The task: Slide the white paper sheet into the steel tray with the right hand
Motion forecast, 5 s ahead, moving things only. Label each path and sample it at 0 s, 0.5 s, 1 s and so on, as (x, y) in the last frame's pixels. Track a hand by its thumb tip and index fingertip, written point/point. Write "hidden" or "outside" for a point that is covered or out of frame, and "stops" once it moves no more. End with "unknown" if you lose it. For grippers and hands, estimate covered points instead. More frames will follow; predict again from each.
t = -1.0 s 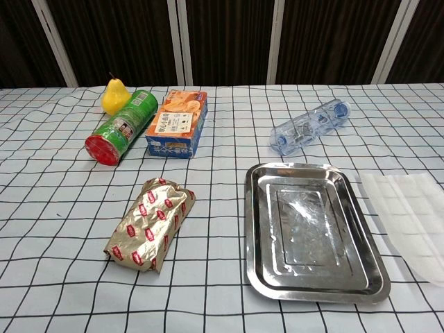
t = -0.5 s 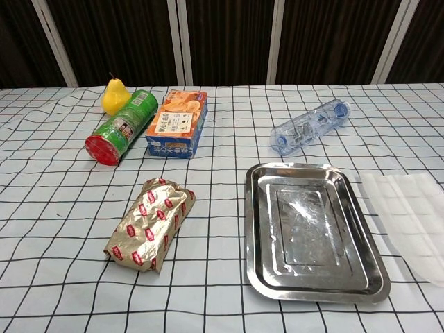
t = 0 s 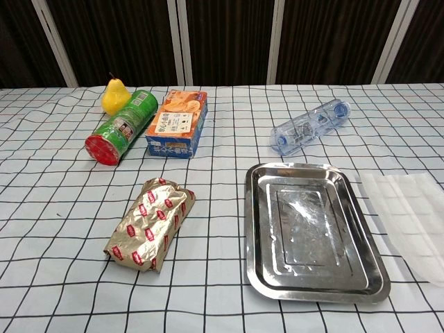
white paper sheet: (421, 226) (421, 226) (421, 226) (421, 226) (420, 225) (419, 207) (383, 187) (345, 226) (344, 246) (322, 234) (314, 241)
right robot hand: outside outside outside outside outside (443, 230)/(443, 221) (418, 180)/(419, 174) (406, 239)/(406, 234) (409, 274)/(407, 271) (374, 266)/(373, 263) (368, 273)/(367, 271)

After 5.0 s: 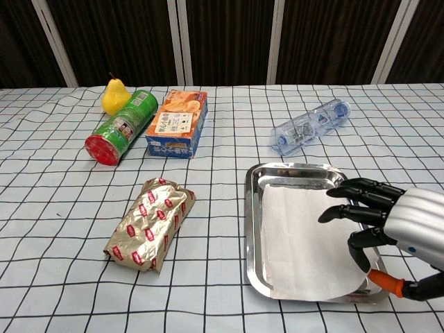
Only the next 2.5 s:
white paper sheet: (314, 241) (308, 230) (306, 227) (308, 229) stops
right robot hand: (368, 273)/(367, 271) (361, 259)/(359, 256) (357, 254)/(335, 240) (362, 270)/(306, 206) (388, 258)/(323, 179) outside

